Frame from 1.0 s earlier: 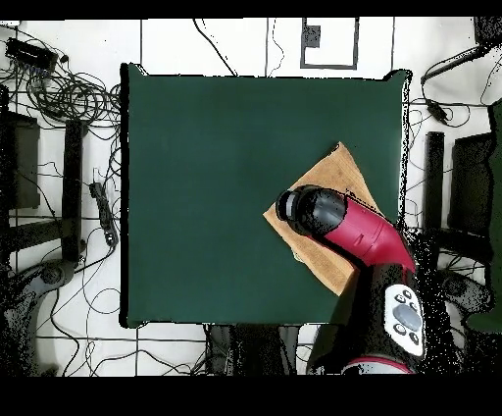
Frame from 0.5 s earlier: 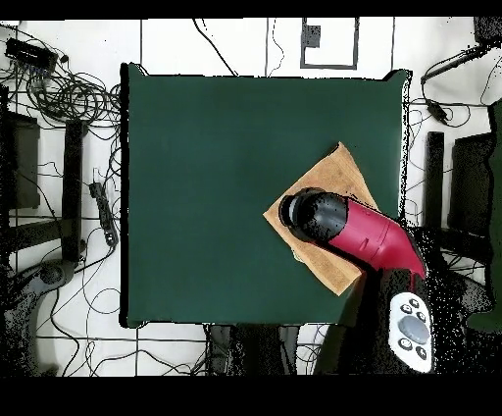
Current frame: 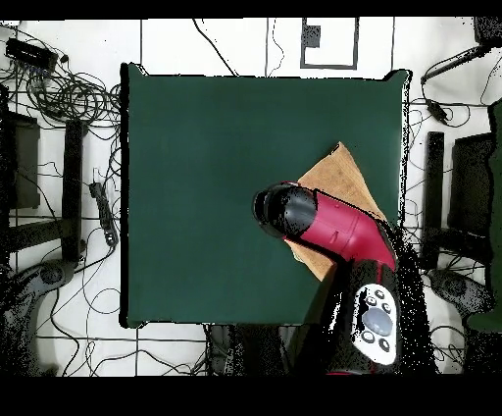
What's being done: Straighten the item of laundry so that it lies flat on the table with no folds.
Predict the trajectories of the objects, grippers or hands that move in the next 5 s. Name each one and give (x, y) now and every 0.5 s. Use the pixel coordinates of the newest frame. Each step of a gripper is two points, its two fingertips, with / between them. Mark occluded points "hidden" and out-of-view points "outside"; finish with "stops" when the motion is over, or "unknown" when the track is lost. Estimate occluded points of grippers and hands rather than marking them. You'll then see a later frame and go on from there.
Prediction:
gripper: (301, 199)/(300, 216) (288, 191)/(288, 207) (290, 197)/(289, 212) (277, 210)/(276, 225) (267, 208)/(266, 223) (269, 208)/(268, 223) (270, 204)/(269, 219) (272, 201)/(271, 216) (274, 201)/(273, 216) stops

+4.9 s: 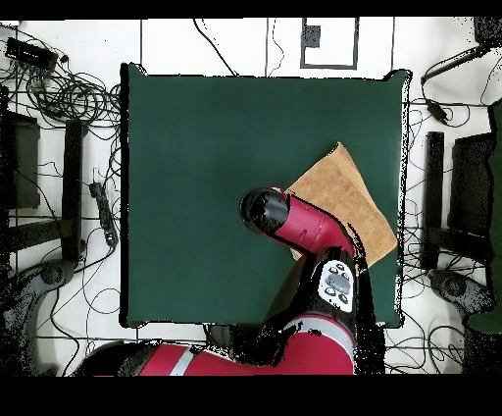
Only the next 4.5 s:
gripper: (277, 202)/(276, 217) (273, 209)/(272, 224) (273, 211)/(272, 226) (274, 216)/(274, 218) (274, 217)/(274, 217) (264, 224)/(264, 224) (242, 236)/(242, 236) (241, 230)/(239, 243) (264, 230)/(262, 245) (328, 218)/(327, 234)

